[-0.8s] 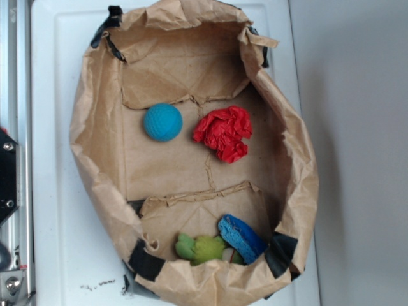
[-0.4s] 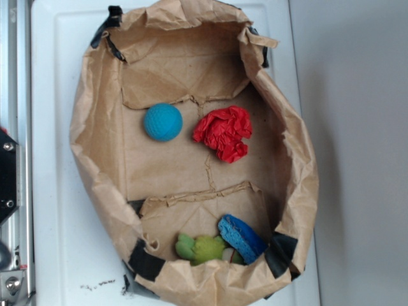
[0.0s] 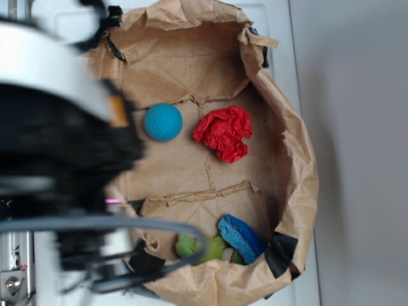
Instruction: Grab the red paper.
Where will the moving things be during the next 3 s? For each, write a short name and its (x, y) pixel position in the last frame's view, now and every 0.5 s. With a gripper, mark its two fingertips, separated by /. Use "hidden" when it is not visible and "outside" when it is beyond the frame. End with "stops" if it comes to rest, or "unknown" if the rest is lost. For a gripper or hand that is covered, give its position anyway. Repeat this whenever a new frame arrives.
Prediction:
black robot gripper: (105, 108)/(105, 198) (149, 116)/(149, 204) (201, 96)/(201, 175) (209, 93)/(213, 159) (220, 112)/(228, 156) (212, 127)/(219, 161) (207, 137)/(214, 164)

